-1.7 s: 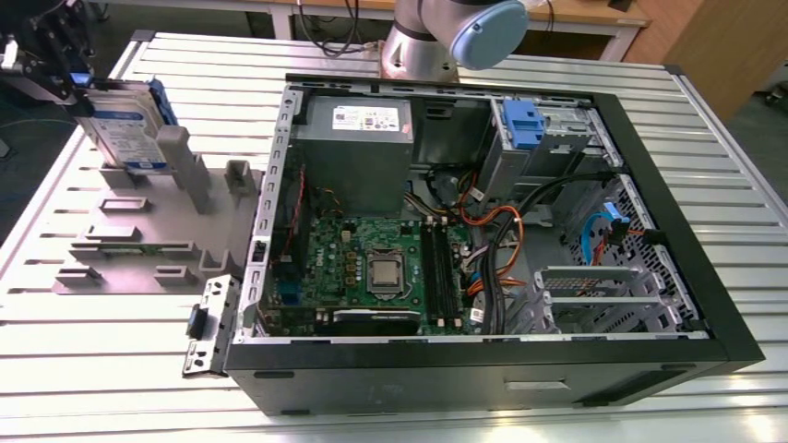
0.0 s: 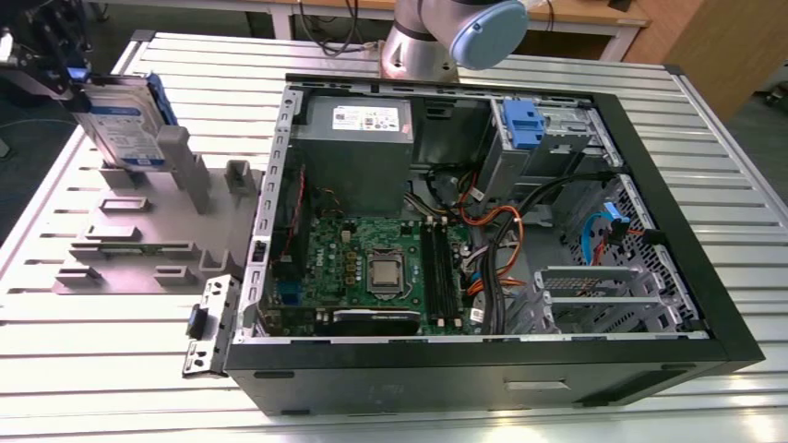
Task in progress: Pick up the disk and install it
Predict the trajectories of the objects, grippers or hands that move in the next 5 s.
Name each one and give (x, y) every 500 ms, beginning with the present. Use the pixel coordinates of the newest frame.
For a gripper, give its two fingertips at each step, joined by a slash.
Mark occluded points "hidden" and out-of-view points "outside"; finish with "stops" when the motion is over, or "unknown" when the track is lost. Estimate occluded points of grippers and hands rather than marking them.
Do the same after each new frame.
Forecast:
hard disk in blue caddy: (132, 122) (131, 120) (130, 119) (130, 118) (130, 117) (129, 117) (129, 117) (128, 116) (127, 113) stops
black robot gripper: (83, 110)/(89, 96) (82, 108)/(88, 94) (81, 106)/(87, 92) (80, 104)/(86, 91) (79, 104)/(85, 90) (79, 103)/(85, 90) (78, 103)/(85, 89) (78, 102)/(84, 89) (75, 98)/(81, 85) (73, 95)/(79, 81) (71, 92)/(77, 79)

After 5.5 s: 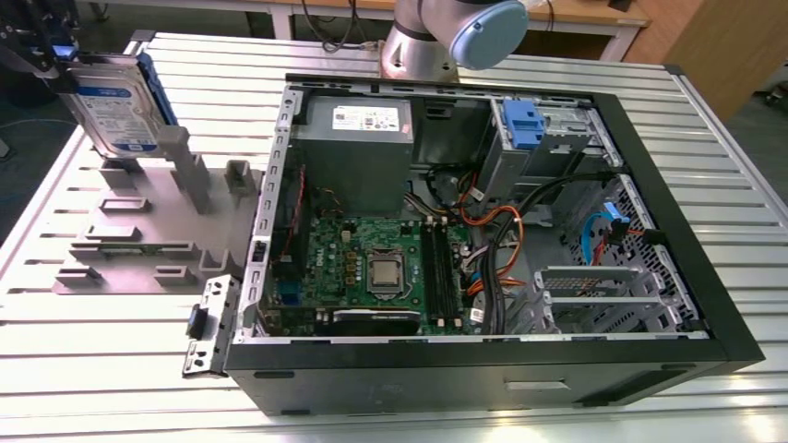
hard disk in blue caddy: (123, 106) (122, 104) (122, 103) (121, 102) (121, 101) (120, 100) (119, 98) (119, 98) (118, 97) (116, 94) (114, 91)
black robot gripper: (69, 90)/(75, 76) (67, 88)/(74, 75) (66, 87)/(72, 73) (65, 85)/(71, 72) (64, 84)/(71, 70) (64, 83)/(70, 69) (63, 81)/(69, 68) (63, 81)/(69, 68) (62, 80)/(68, 66) (60, 77)/(66, 63) (57, 72)/(63, 58)

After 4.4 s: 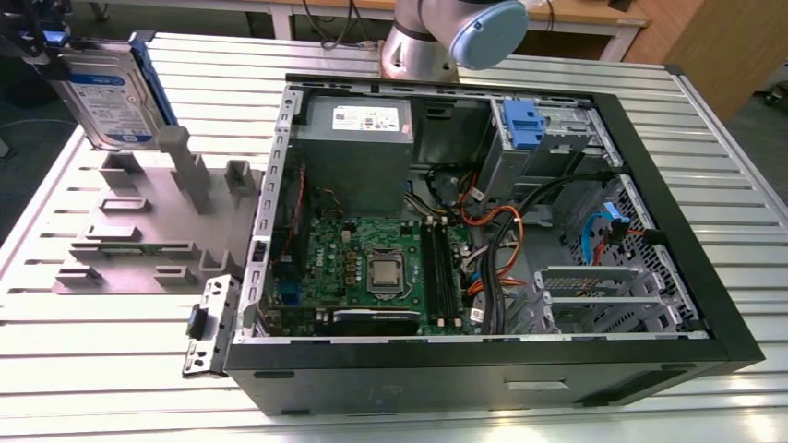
hard disk in blue caddy: (117, 95) (115, 92) (113, 89) (112, 88) (112, 87) (111, 85) (110, 83) (109, 81) stops
black robot gripper: (60, 78)/(67, 64) (57, 73)/(63, 59) (55, 70)/(61, 56) (54, 68)/(61, 55) (53, 67)/(60, 53) (52, 65)/(58, 52) (51, 63)/(57, 50) (49, 61)/(55, 48) stops

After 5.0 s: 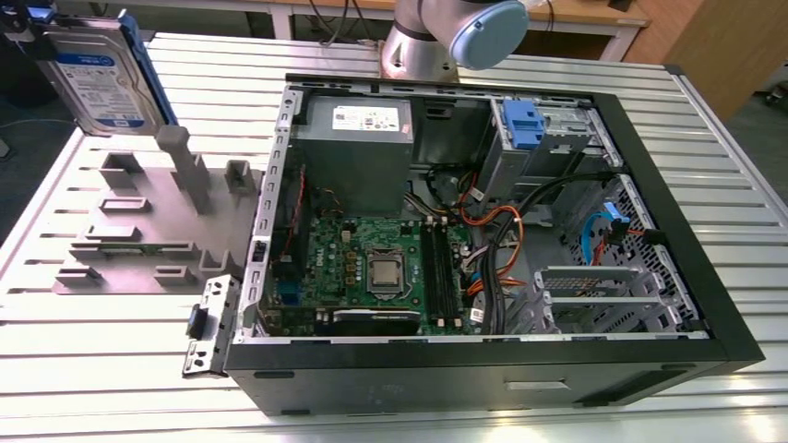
black robot gripper: (46, 57)/(52, 43) (43, 54)/(49, 40) (42, 52)/(48, 38) (42, 51)/(48, 37) (42, 51)/(48, 37) (41, 50)/(48, 36) (41, 49)/(47, 35) (40, 47)/(46, 34) (39, 45)/(45, 32) stops

